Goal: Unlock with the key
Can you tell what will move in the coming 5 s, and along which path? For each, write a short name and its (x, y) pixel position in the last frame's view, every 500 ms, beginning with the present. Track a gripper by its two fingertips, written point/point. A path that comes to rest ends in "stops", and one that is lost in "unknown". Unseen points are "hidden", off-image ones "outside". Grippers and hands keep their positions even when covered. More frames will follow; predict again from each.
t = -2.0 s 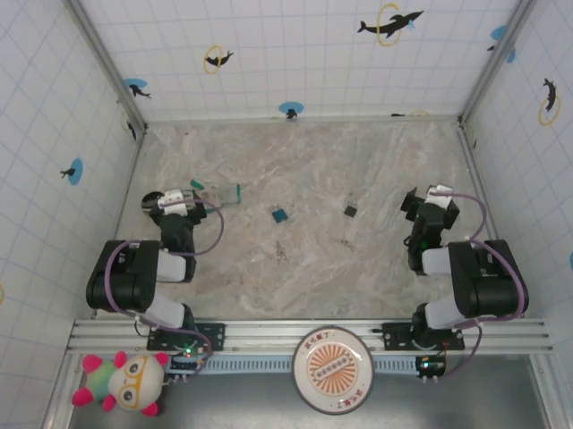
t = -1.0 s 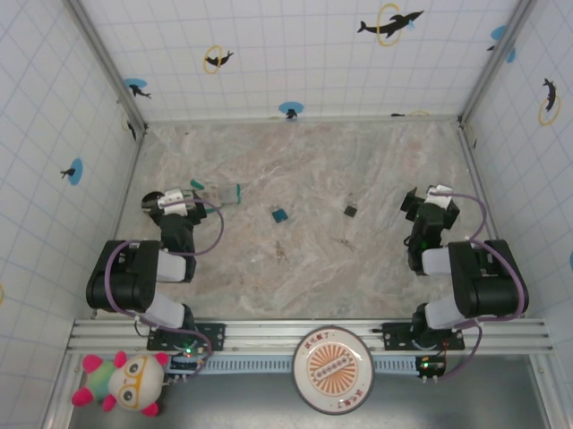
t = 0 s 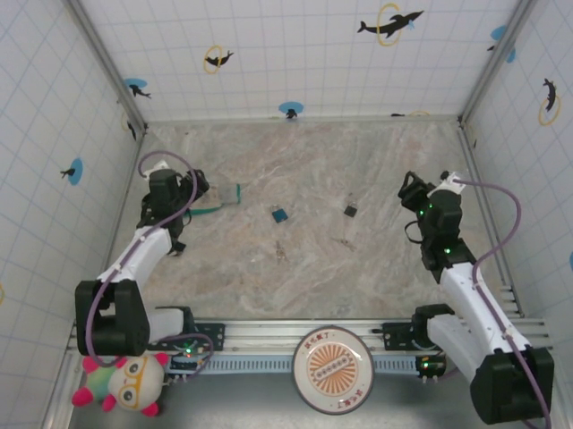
silver keys on a ring: (281, 253) (281, 253) (281, 253) (281, 253) (283, 255) (285, 245) (289, 220) (294, 202) (298, 196) (294, 194) (294, 194)
robot's left gripper: (180, 187)/(200, 172) (225, 210)/(235, 203) (225, 233)/(234, 225) (221, 239)/(232, 230) (220, 244)/(231, 234) (220, 245)/(231, 235) (227, 225)/(239, 216) (244, 190)/(254, 187) (272, 191)/(279, 199) (292, 190)/(299, 201) (294, 194)/(299, 201)
robot's right gripper: (410, 173)/(428, 184) (354, 201)/(365, 203) (289, 230)/(299, 229) (279, 243)/(289, 242) (282, 250)/(287, 250) (283, 249)/(283, 249) (287, 228)/(288, 228) (300, 193)/(301, 193) (299, 189)/(300, 189) (294, 191)/(294, 191) (294, 188)/(294, 188)

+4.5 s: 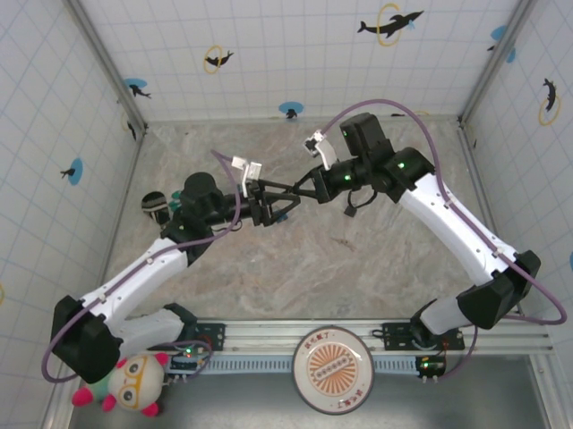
silver keys on a ring: (294, 194) (294, 194) (294, 194) (295, 195) (295, 194) (296, 193) (296, 195) (298, 194) (298, 194) (299, 196) (302, 202)
robot's left gripper: (292, 190)/(299, 201) (294, 194)/(299, 201) (292, 198)/(297, 202) (292, 200)/(294, 202) (292, 199)/(294, 201) (291, 192)/(299, 199) (295, 195)/(297, 197) (295, 196)/(296, 197) (295, 198)/(295, 198) (293, 200)/(293, 200) (293, 206)/(294, 206)
robot's right gripper: (294, 191)/(294, 191) (294, 188)/(294, 188) (294, 188)/(295, 188) (297, 189)/(297, 189) (298, 188)/(298, 188) (295, 188)/(295, 188) (296, 187)/(296, 187) (296, 187)/(296, 187) (300, 184)/(300, 184) (301, 189)/(305, 187) (315, 190)/(321, 189)

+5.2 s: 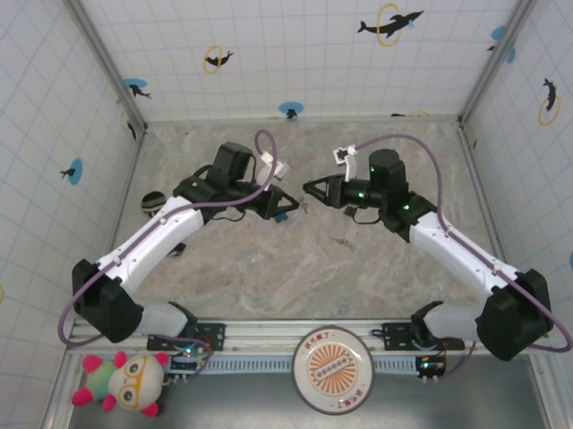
silver keys on a ring: (303, 205) (304, 201) (306, 198) (307, 195) (298, 185) (295, 179) (293, 178) (295, 179) (300, 185) (303, 193) (303, 195)
robot's left gripper: (297, 207)/(297, 207) (298, 208)/(298, 208) (299, 211)/(299, 211) (275, 196)/(282, 199) (273, 178)/(280, 178) (281, 175)/(283, 177) (286, 177)/(286, 177) (287, 177)/(287, 177) (294, 188)/(294, 188) stops
robot's right gripper: (304, 187)/(310, 186) (296, 198)/(300, 196) (299, 201)/(299, 200) (307, 185)/(308, 185) (301, 176)/(302, 176) (297, 169)/(297, 169) (294, 168)/(294, 168) (302, 168)/(304, 168) (310, 179)/(313, 178) (303, 188)/(306, 187) (300, 192)/(302, 191)

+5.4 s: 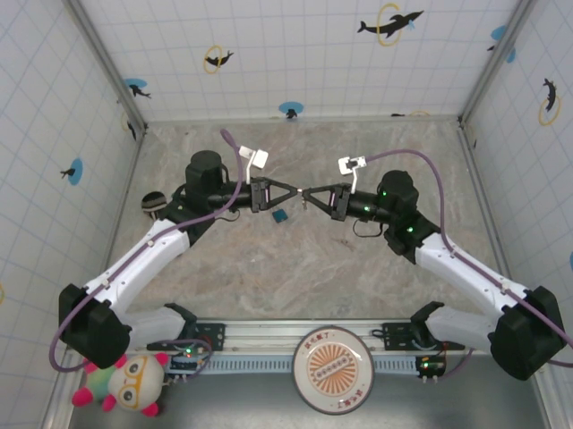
silver keys on a ring: (303, 196) (303, 192) (303, 190) (312, 189) (332, 198) (342, 206) (344, 208) (347, 211) (341, 214) (333, 217) (325, 219)
blue padlock: (278, 214) (278, 214) (278, 214) (278, 214) (278, 214) (278, 214) (278, 214) (278, 214) (279, 207) (280, 200) (280, 192)
robot's left gripper: (296, 193)/(296, 193) (287, 179)/(292, 180) (298, 182)/(298, 182) (289, 178)/(296, 178) (275, 189)/(289, 183) (270, 201)/(287, 192) (271, 217)/(288, 208) (273, 216)/(284, 212) (277, 216)/(287, 213) (277, 217)/(287, 214) (272, 196)/(282, 191)
robot's right gripper: (304, 194)/(304, 194) (309, 190)/(309, 190) (305, 189)/(305, 189) (310, 188)/(311, 188) (336, 197)/(337, 197) (345, 203)/(345, 203) (349, 207)/(350, 207) (351, 209)/(352, 209) (354, 208)/(354, 208) (353, 209)/(354, 209) (331, 218)/(332, 218)

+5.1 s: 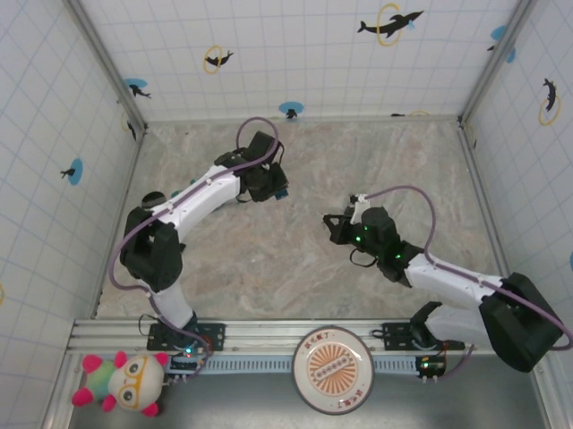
silver keys on a ring: (323, 220) (308, 207) (303, 203) (299, 202) (299, 200) (299, 197) (298, 194) (296, 189) (295, 183) (296, 187) (299, 197)
blue padlock: (280, 190) (285, 187) (288, 185) (290, 186) (291, 187) (292, 185) (293, 183) (293, 179) (293, 174) (293, 176) (295, 185)
robot's left gripper: (274, 192)/(284, 186) (280, 189)/(289, 182) (283, 188)/(291, 180) (284, 188)/(292, 180) (285, 189)/(293, 180) (286, 186)/(294, 178) (288, 184)/(296, 176) (290, 185)/(297, 177) (289, 175)/(297, 167) (289, 175)/(297, 167) (292, 190)/(301, 183)
robot's right gripper: (325, 218)/(326, 218) (310, 204)/(310, 204) (305, 203)/(305, 204) (303, 204)/(303, 204) (301, 202)/(302, 202) (302, 198)/(303, 198) (301, 194)/(302, 195) (300, 192)/(301, 193) (297, 182)/(297, 182) (297, 183)/(297, 183) (301, 199)/(306, 201)

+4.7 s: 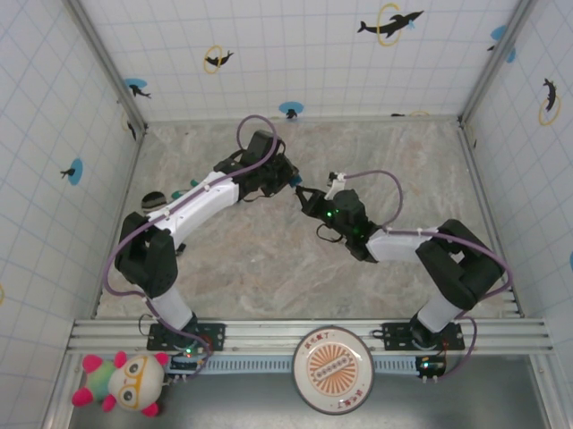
silver keys on a ring: (296, 189) (300, 201) (300, 204) (301, 205) (300, 200) (298, 193) (299, 189) (299, 198) stops
blue padlock: (294, 179) (297, 189) (297, 193) (299, 194) (298, 188) (296, 181) (295, 175) (295, 182) (296, 187) stops
robot's left gripper: (289, 180)/(298, 172) (292, 192)/(301, 185) (292, 195)/(301, 188) (294, 196)/(302, 189) (294, 194)/(303, 187) (294, 182)/(301, 175) (293, 176)/(299, 169) (291, 183)/(298, 176) (292, 191)/(299, 184) stops
robot's right gripper: (298, 189)/(299, 189) (304, 202)/(310, 204) (305, 204)/(309, 206) (304, 204)/(306, 205) (304, 202)/(304, 202) (303, 192)/(303, 192) (303, 187)/(303, 187) (304, 191)/(306, 194) (302, 205)/(312, 207) (303, 199)/(314, 200) (296, 193)/(304, 194)

